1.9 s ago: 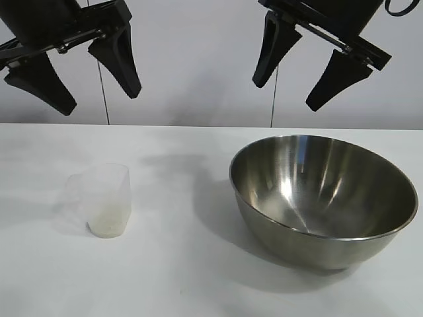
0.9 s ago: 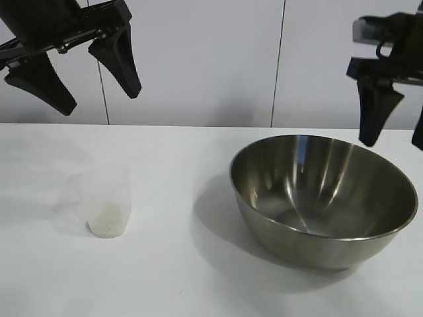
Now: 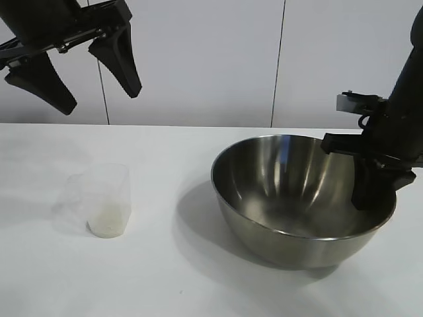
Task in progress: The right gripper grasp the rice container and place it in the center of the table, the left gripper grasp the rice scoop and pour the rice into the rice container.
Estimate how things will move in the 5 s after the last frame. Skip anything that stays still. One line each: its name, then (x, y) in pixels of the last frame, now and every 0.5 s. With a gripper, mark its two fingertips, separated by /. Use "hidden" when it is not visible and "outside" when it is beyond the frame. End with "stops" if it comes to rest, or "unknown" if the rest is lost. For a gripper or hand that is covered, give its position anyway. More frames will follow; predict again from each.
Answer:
stainless steel bowl: (303, 201) (259, 194) (220, 190) (218, 198) (216, 203) stops
robot's left gripper: (100, 106)/(137, 94) (100, 106)/(137, 94) (101, 104)/(138, 92) (101, 104)/(138, 92) (101, 104)/(138, 92) (101, 103)/(139, 91) (104, 95)/(140, 83) (57, 55)/(87, 55) (58, 99)/(79, 103) (20, 137)/(44, 149) (30, 192)/(52, 198)
robot's right gripper: (364, 215)/(367, 216) (325, 198)/(326, 198) (285, 203)/(286, 203) (271, 200)/(297, 210) (314, 133)/(345, 147) (315, 123)/(346, 137) stops

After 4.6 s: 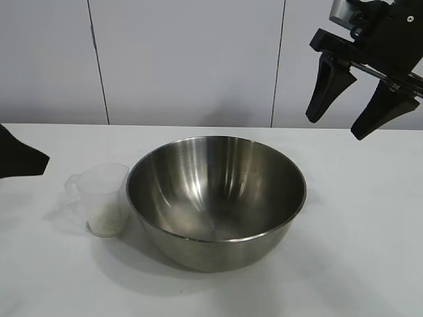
robot's left gripper: (21, 154)/(44, 165) (24, 195)/(48, 198) (33, 192)/(50, 197) (35, 192)/(51, 196) (35, 192)/(51, 196) (41, 190)/(56, 194) (42, 194)/(59, 195) outside/(27, 199) (24, 182)/(49, 177) (24, 195)/(48, 193) (34, 204)/(57, 208)
robot's right gripper: (316, 124)/(347, 137) (316, 123)/(347, 137) (315, 122)/(346, 135) (315, 122)/(346, 135) (315, 122)/(346, 135) (313, 112)/(342, 125) (314, 83)/(341, 94) (320, 58)/(346, 69) (311, 110)/(340, 122) (312, 113)/(340, 125) (305, 113)/(333, 127)

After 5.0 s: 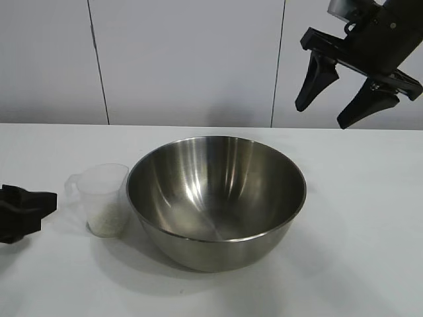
clear plastic rice scoop: (103, 199) (103, 199) (103, 199) (96, 199) (93, 148) (117, 117) (146, 115) (172, 118) (181, 110) (189, 99) (185, 108)
white rice: (107, 221) (107, 221) (107, 221) (99, 221) (99, 171) (116, 142) (133, 132) (162, 131) (186, 138) (209, 145) (202, 211)
robot's left gripper: (33, 201)/(56, 204) (50, 224)/(72, 229) (60, 194)/(82, 198) (76, 188)/(81, 189) (76, 142)/(76, 142) (97, 92)/(97, 93) (142, 83)/(142, 83) (183, 73)/(183, 74) (214, 106)/(213, 107) (229, 62)/(229, 63) (211, 60)/(211, 61)
robot's right gripper: (306, 113)/(334, 127) (302, 110)/(330, 125) (301, 108)/(328, 123) (301, 106)/(328, 120) (301, 104)/(328, 118) (300, 108)/(328, 123) (300, 110)/(328, 125) stops

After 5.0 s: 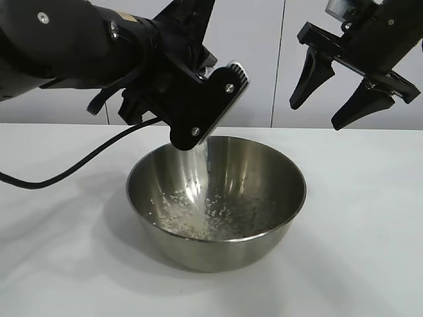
clear plastic rice scoop: (185, 108) (182, 111) (180, 106) (151, 61) (118, 60) (85, 80) (93, 154) (90, 178) (92, 181) (96, 182) (96, 182)
white rice: (202, 211) (210, 220) stops
robot's left gripper: (211, 60)/(211, 61) (207, 62)/(207, 62) (202, 70)/(202, 70) (157, 36)/(157, 36) (97, 51)/(97, 51) (61, 79)/(61, 79) (84, 151)/(84, 151) (78, 162)/(78, 162) (72, 160)/(85, 164) (47, 183)/(61, 187) (20, 178)/(44, 178)

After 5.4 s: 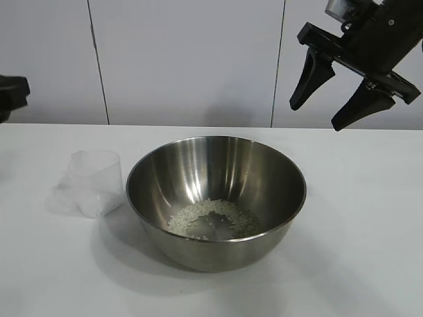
robot's left gripper: (6, 89)/(30, 87) (64, 68)/(85, 63) (110, 25)/(126, 9) (105, 20)/outside outside outside outside outside outside (100, 52)/(121, 41) (103, 56)/(120, 27)
robot's right gripper: (300, 113)/(328, 128) (300, 112)/(328, 128) (300, 112)/(328, 128) (300, 113)/(328, 128) (300, 113)/(328, 128) (300, 116)/(328, 131) (303, 119)/(332, 134) (303, 119)/(332, 134) (303, 118)/(332, 133) (304, 122)/(333, 137) (304, 122)/(333, 137)

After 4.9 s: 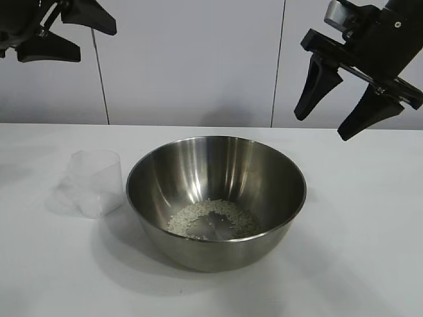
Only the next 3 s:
robot's left gripper: (100, 56)/(120, 37) outside outside outside (51, 68)/(85, 70) (63, 75)/(98, 72) (63, 79)/(97, 76)
robot's right gripper: (304, 122)/(333, 137) (304, 122)/(333, 137) (304, 122)/(333, 137) (306, 123)/(335, 138) (306, 123)/(336, 138) (309, 131)/(340, 147) (310, 134)/(342, 150)

